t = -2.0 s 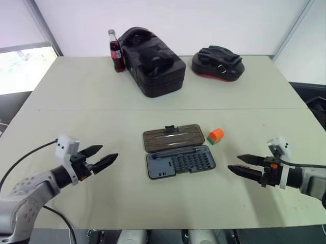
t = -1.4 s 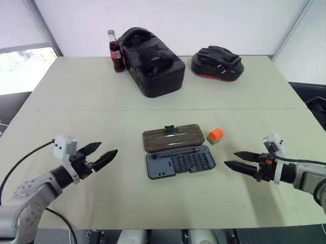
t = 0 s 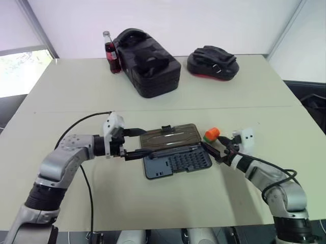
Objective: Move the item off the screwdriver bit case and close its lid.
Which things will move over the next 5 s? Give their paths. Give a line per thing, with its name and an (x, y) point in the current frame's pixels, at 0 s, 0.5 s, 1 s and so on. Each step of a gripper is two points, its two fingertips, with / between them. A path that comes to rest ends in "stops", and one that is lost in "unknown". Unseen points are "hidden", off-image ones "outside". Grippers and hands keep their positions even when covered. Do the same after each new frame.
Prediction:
orange and green block: (211, 135) (215, 134) (242, 117) (279, 124) (284, 125) (284, 125) (295, 128) stops
screwdriver bit case with hinged lid: (175, 151) (175, 151) (176, 151) (173, 151) (173, 151) (171, 151) (178, 151) (177, 151) (178, 151) (177, 152) (173, 161)
left gripper: (147, 132)/(154, 151) (146, 134)/(155, 152) (147, 130)/(156, 149) (162, 126)/(166, 148) (160, 128)/(166, 149) (147, 123)/(157, 139) (135, 126)/(147, 140) (145, 112)/(154, 126) (151, 122)/(155, 137) (154, 130)/(155, 133) (154, 135)/(155, 137)
right gripper: (216, 137)/(201, 142) (220, 132)/(207, 135) (247, 118)/(234, 118) (283, 122)/(271, 125) (292, 123)/(270, 126) (325, 68)/(308, 58) (209, 120)/(199, 137) (207, 123)/(199, 141) (206, 129)/(195, 148) (207, 128)/(196, 146) (210, 132)/(200, 149)

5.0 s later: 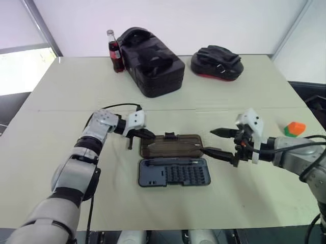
orange and green block: (294, 129) (296, 131) (296, 131) (295, 130) (294, 129) (292, 127) (290, 126) (290, 126) (290, 126) (288, 126) (286, 126)
screwdriver bit case with hinged lid: (173, 161) (174, 168) (175, 167) (175, 167) (174, 166) (173, 166) stops
left gripper: (154, 135)/(155, 137) (157, 139)/(158, 141) (158, 139)/(158, 141) (157, 127)/(159, 145) (154, 131)/(158, 144) (152, 160)/(155, 168) (152, 185)/(152, 187) (149, 178)/(149, 180) stops
right gripper: (210, 132)/(200, 149) (215, 149)/(209, 170) (214, 147)/(208, 169) (214, 146)/(207, 167) (210, 141)/(204, 161) (204, 133)/(198, 152) (199, 126)/(194, 145) (199, 128)/(194, 147) (194, 125)/(190, 145) (187, 132)/(186, 143) (183, 139)/(184, 141)

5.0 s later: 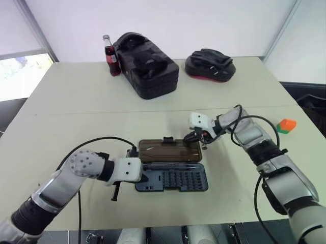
screwdriver bit case with hinged lid: (171, 165) (171, 165) (171, 162) (166, 154) (172, 160) stops
left gripper: (148, 178)/(148, 180) (151, 179)/(150, 181) (152, 179)/(152, 181) (159, 173)/(157, 175) (157, 157)/(156, 159) (146, 140)/(145, 142) (142, 135)/(143, 141) (146, 147)/(149, 165) (150, 162)/(150, 180) (150, 176)/(150, 178) (151, 175)/(151, 178)
right gripper: (183, 139)/(184, 141) (183, 138)/(183, 140) (184, 133)/(184, 135) (185, 127)/(185, 129) (190, 135)/(191, 137) (190, 134)/(191, 135) (191, 130)/(191, 131) (193, 124)/(194, 126) (195, 123)/(195, 125) (194, 135)/(195, 136) (194, 136)/(195, 138)

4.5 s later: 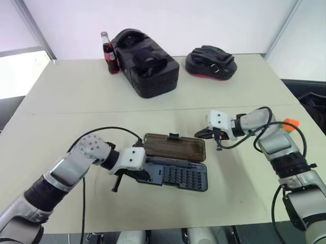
left gripper: (150, 176)/(150, 178) (151, 175)/(151, 178) (152, 175)/(151, 178) (153, 175)/(153, 178) (154, 175)/(153, 178) (155, 174)/(155, 176) (158, 162)/(158, 164) (158, 133)/(158, 135) stops
right gripper: (194, 135)/(195, 136) (194, 136)/(195, 138) (195, 138)/(195, 140) (195, 138)/(195, 140) (195, 138)/(195, 141) (194, 135)/(194, 137) (196, 134)/(196, 136) (197, 132)/(197, 135) (199, 122)/(196, 134) (200, 112)/(195, 132) (201, 112)/(196, 136)

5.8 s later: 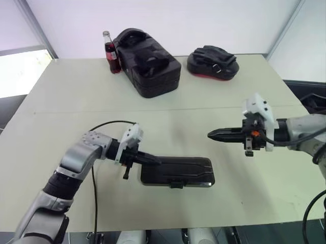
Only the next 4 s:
left gripper: (161, 162)/(161, 164) (168, 154)/(168, 156) (179, 144)/(178, 145) (185, 151)/(184, 153) (185, 157)/(184, 158) (184, 159)/(183, 160) (182, 158)/(181, 160) (182, 158)/(181, 159) (187, 155)/(185, 157)
right gripper: (207, 134)/(208, 136) (193, 165)/(194, 167) (178, 187)/(179, 189) (173, 184)/(173, 186) (173, 186)/(174, 189) (174, 187)/(174, 190) (174, 187)/(174, 189) (174, 186)/(175, 189) (179, 180)/(180, 183)

